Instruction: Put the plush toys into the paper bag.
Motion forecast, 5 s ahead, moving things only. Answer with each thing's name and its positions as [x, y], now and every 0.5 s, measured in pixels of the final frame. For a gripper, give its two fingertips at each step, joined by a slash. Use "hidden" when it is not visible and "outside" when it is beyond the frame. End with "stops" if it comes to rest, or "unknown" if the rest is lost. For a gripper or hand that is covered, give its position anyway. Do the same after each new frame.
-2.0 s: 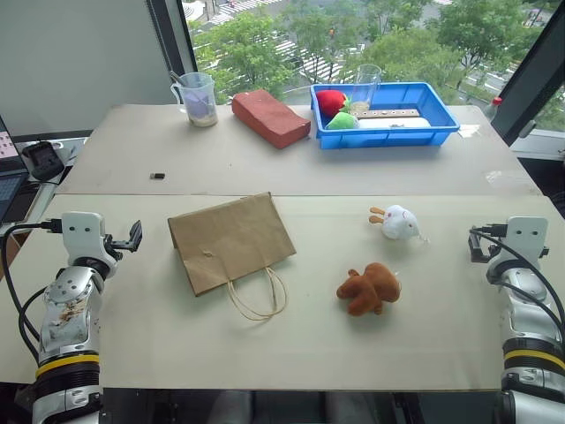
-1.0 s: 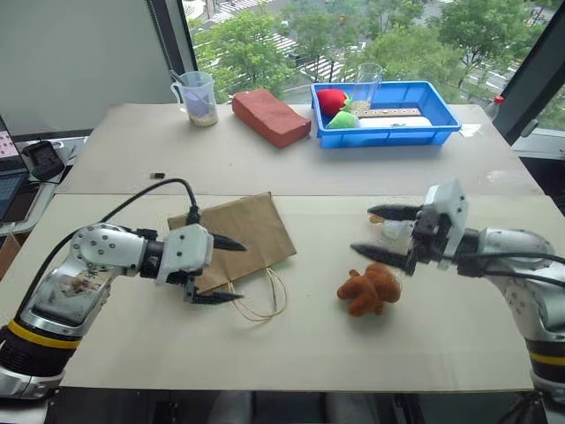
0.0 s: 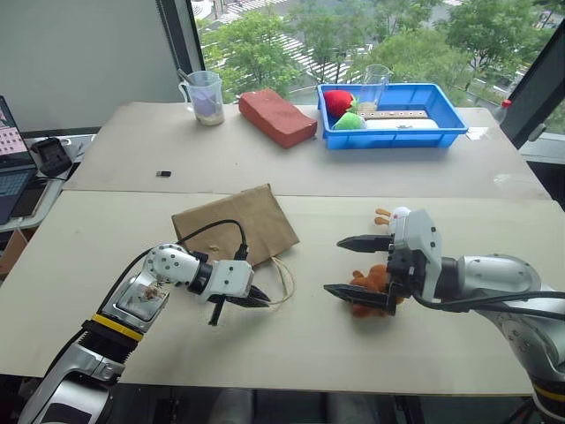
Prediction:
brown paper bag: [235, 237] [235, 238] [235, 240] [236, 241] [237, 242] [231, 237] [225, 234] [221, 229] [212, 210] [210, 226] [206, 217]
white plush toy: [402, 224] [402, 224] [402, 224] [402, 224] [402, 224] [396, 222] stops
left gripper: [270, 301]/[268, 306] [277, 291]/[277, 296] [278, 296]/[278, 300] [280, 301]/[280, 305] [282, 295]/[282, 299] [269, 233]/[272, 238] [264, 211]/[264, 215] [246, 172]/[246, 175] [206, 86]/[207, 90] [218, 125]/[219, 128] [230, 157]/[231, 160]
right gripper: [323, 287]/[336, 244] [326, 284]/[339, 241] [325, 283]/[338, 241] [324, 283]/[337, 242] [323, 283]/[336, 241] [282, 262]/[289, 248] [237, 250]/[240, 246] [224, 250]/[229, 242] [231, 247]/[240, 235] [247, 238]/[253, 232] [280, 230]/[294, 208]

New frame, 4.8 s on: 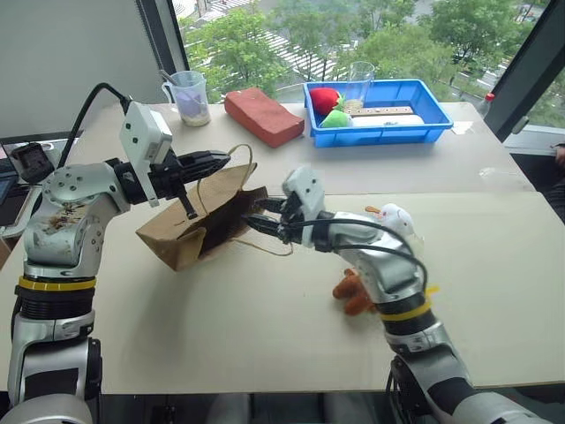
brown paper bag: [205, 217] [208, 217] [208, 217] [207, 216] [209, 217] [210, 217] [214, 218] [223, 210] [225, 215] [229, 215] [234, 213]
brown plush toy: [364, 288] [367, 289] [364, 285] [360, 282] [306, 256] [250, 242] [217, 228] [225, 222] [235, 230] [238, 232] [240, 231]
left gripper: [230, 155]/[230, 159] [231, 159]/[232, 163] [230, 161]/[231, 164] [230, 163]/[230, 166] [239, 159]/[240, 163] [250, 155]/[251, 158] [259, 154]/[260, 157] [260, 154]/[261, 157] [258, 152]/[259, 155] stops
right gripper: [242, 217]/[253, 202] [338, 248]/[356, 216] [349, 264]/[360, 244] [360, 279]/[364, 272] [308, 253]/[312, 247] [251, 240]/[254, 233] [215, 228]/[219, 220] [222, 225]/[230, 212] [229, 238]/[246, 212] [285, 233]/[305, 210] [354, 222]/[375, 206]

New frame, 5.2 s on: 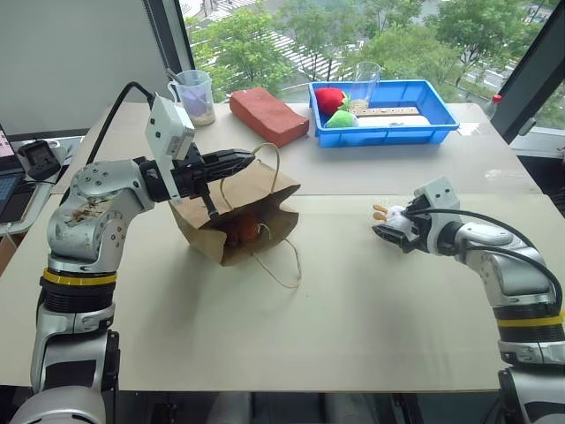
brown paper bag: [235, 213] [235, 213] [235, 213] [237, 213] [237, 213] [233, 215] [229, 218] [226, 221] [225, 222] [229, 220] [232, 219]
white plush toy: [399, 221] [402, 220] [403, 220] [365, 216] [294, 226] [280, 221] [255, 218] [256, 219] [259, 217] stops
left gripper: [254, 155]/[255, 158] [254, 156]/[255, 159] [253, 156]/[254, 160] [252, 157]/[252, 161] [258, 153]/[259, 156] [262, 151]/[263, 155] [267, 155]/[268, 158] [271, 153]/[272, 156] [270, 151]/[271, 154] [265, 151]/[266, 155] [264, 154]/[265, 157]
right gripper: [372, 228]/[393, 209] [383, 224]/[397, 211] [393, 220]/[400, 213] [352, 216]/[358, 211] [282, 228]/[288, 222] [267, 221]/[272, 216] [242, 216]/[248, 210] [244, 217]/[251, 211] [238, 217]/[258, 198] [268, 222]/[288, 195] [301, 253]/[315, 219]

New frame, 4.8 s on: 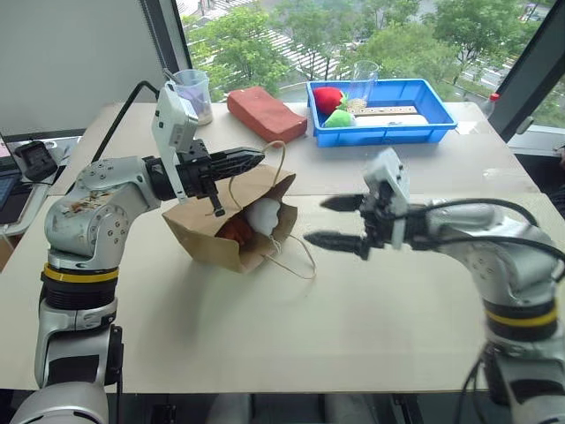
brown paper bag: [231, 219] [232, 219] [235, 218] [249, 216] [262, 215] [285, 215] [288, 229] [284, 227] [286, 221] [285, 217] [284, 216]
brown plush toy: [235, 232] [235, 232] [239, 232] [256, 228] [273, 225] hidden hidden hidden hidden hidden hidden
white plush toy: [262, 216] [263, 216] [265, 214] [272, 206] [279, 199] hidden hidden hidden hidden hidden hidden
left gripper: [264, 154]/[265, 157] [263, 154]/[264, 158] [264, 151]/[264, 155] [261, 135]/[262, 139] [259, 119]/[260, 122] [285, 113]/[286, 116] [284, 150]/[284, 154] [239, 151]/[255, 182] [238, 198]/[265, 233] [241, 219]/[275, 249] [231, 215]/[268, 239]
right gripper: [303, 237]/[320, 204] [298, 276]/[309, 242] [288, 287]/[297, 256] [300, 249]/[306, 230] [313, 211]/[315, 205] [309, 186]/[311, 182] [290, 193]/[292, 189] [285, 195]/[286, 192] [280, 187]/[281, 183] [277, 182]/[278, 179] [276, 182]/[278, 178]

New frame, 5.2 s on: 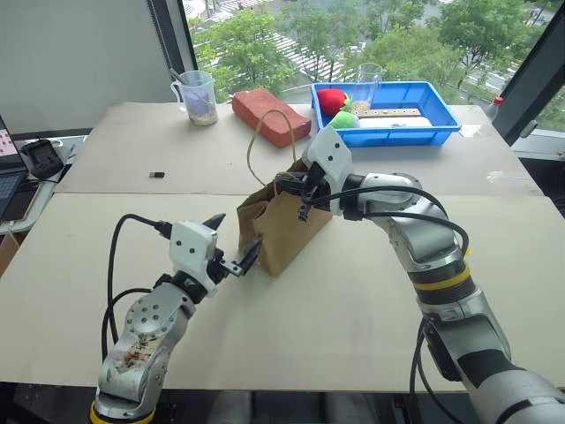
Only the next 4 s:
brown paper bag: [284, 216] [282, 216] [283, 216] [281, 211] [278, 205] [289, 211] [315, 241] stops
left gripper: [226, 214]/[263, 235] [240, 212]/[275, 235] [243, 203]/[280, 225] [258, 207]/[270, 215] [259, 204]/[264, 207] [266, 207]/[269, 209] [282, 231]/[283, 233] [281, 231]/[282, 233] [260, 197]/[263, 236]
right gripper: [275, 182]/[277, 178] [275, 181]/[276, 178] [275, 181]/[276, 178] [275, 181]/[276, 178] [268, 190]/[278, 168] [307, 185]/[322, 142] [358, 176]/[371, 133] [363, 196]/[373, 155] [359, 210]/[370, 170]

